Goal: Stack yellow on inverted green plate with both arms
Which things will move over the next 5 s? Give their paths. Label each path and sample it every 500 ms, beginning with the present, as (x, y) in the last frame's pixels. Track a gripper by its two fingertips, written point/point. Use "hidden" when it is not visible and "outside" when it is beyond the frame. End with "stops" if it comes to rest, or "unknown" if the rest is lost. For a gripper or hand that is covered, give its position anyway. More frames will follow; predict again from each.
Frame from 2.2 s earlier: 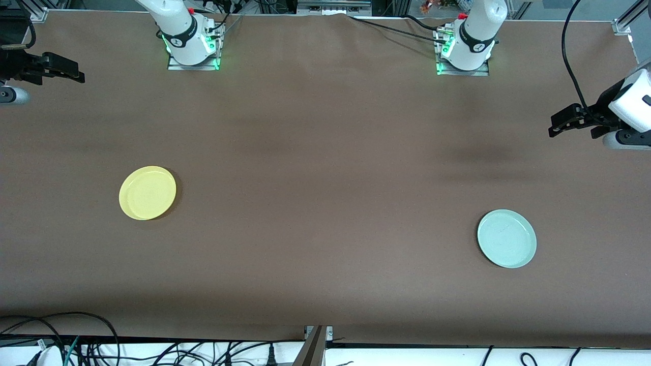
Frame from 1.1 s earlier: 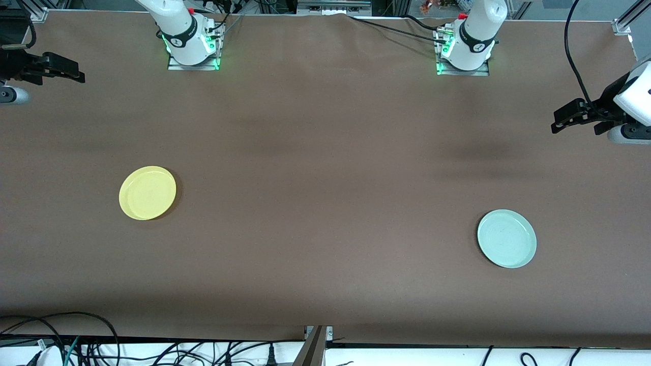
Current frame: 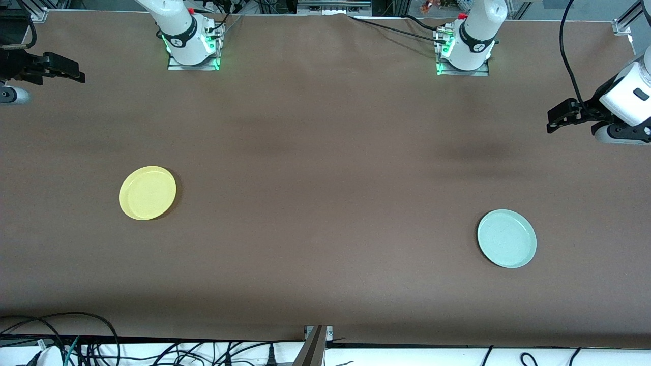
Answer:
robot's left gripper: (549, 129)/(590, 131) (547, 129)/(588, 131) (548, 130)/(589, 132) (535, 133)/(577, 137) (531, 125)/(573, 130) (530, 128)/(569, 131) (530, 166)/(567, 166) (530, 196)/(563, 198) (525, 210)/(555, 210) (520, 222)/(548, 221) (523, 228)/(541, 228)
robot's right gripper: (43, 81)/(82, 79) (44, 81)/(82, 79) (44, 81)/(82, 79) (43, 81)/(82, 79) (43, 101)/(84, 102) (47, 116)/(86, 119) stops

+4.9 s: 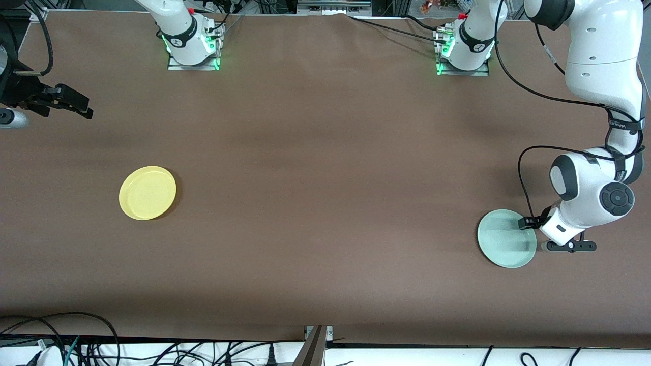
pale green plate: (507, 239) (507, 239) (507, 239) (508, 238) (510, 238) (510, 238) (510, 237) (510, 236) (512, 238) (506, 247) (469, 241)
robot's left gripper: (521, 227)/(544, 227) (525, 227)/(539, 228) (526, 227)/(538, 228) (526, 228)/(537, 228) (528, 229)/(539, 230) (530, 233)/(542, 233) (533, 233)/(538, 233) (535, 233)/(536, 233) (542, 241)/(543, 241) (550, 253)/(551, 254) (509, 251)/(511, 251)

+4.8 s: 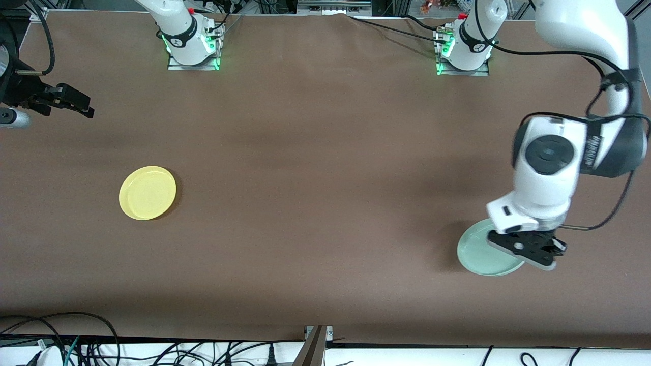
pale green plate: (492, 247) (431, 232) (380, 219) (353, 213) (340, 208) (335, 204) (320, 189) (306, 184) (306, 190) stops
robot's left gripper: (528, 254)/(530, 254) (454, 230)/(455, 230) (398, 212)/(398, 212) (354, 196)/(354, 196) (345, 191)/(345, 191) (339, 187)/(340, 186) (318, 172)/(325, 163) (290, 166)/(308, 159) (275, 175)/(299, 173) (275, 185)/(302, 181) (287, 195)/(316, 184)
robot's right gripper: (51, 112)/(90, 114) (51, 112)/(90, 114) (51, 112)/(90, 114) (53, 107)/(92, 109) (51, 107)/(90, 109) (45, 113)/(84, 116) (52, 131)/(88, 127) (75, 152)/(102, 144) (87, 188)/(107, 177) (95, 204)/(114, 194) (109, 207)/(127, 198)

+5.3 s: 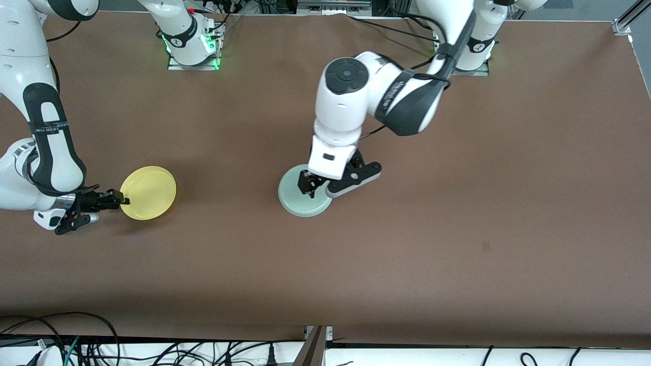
yellow plate: (148, 193) (148, 194) (176, 183) (215, 176) (266, 182) (290, 185) (297, 185) (301, 184) stops
robot's left gripper: (311, 193)/(341, 180) (374, 177)/(410, 169) (430, 158)/(471, 157) (496, 135)/(540, 139) (543, 133)/(588, 140) (563, 123)/(605, 132) (568, 119)/(612, 129) (566, 124)/(610, 131) (569, 126)/(614, 134) (570, 128)/(615, 136) (575, 130)/(619, 137)
robot's right gripper: (118, 206)/(129, 201) (125, 202)/(125, 202) (132, 188)/(133, 188) (188, 177)/(188, 177) (240, 181)/(241, 181) (265, 184)/(266, 184) (270, 182)/(270, 182) (275, 182)/(275, 182) (273, 182)/(285, 182) (219, 168)/(250, 166) (123, 148)/(160, 146)

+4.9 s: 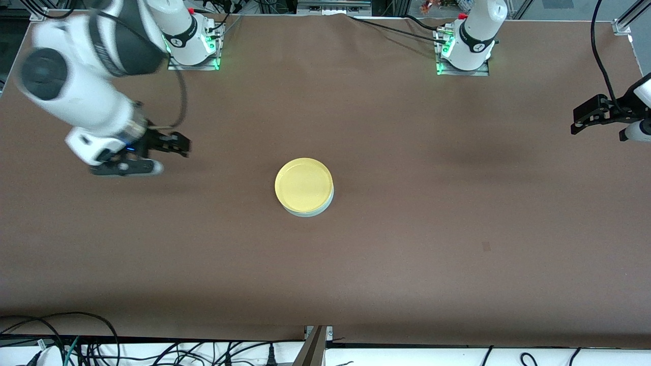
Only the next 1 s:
robot's right gripper: (152, 156)/(187, 155) (70, 124)/(111, 123) (48, 125)/(90, 123)

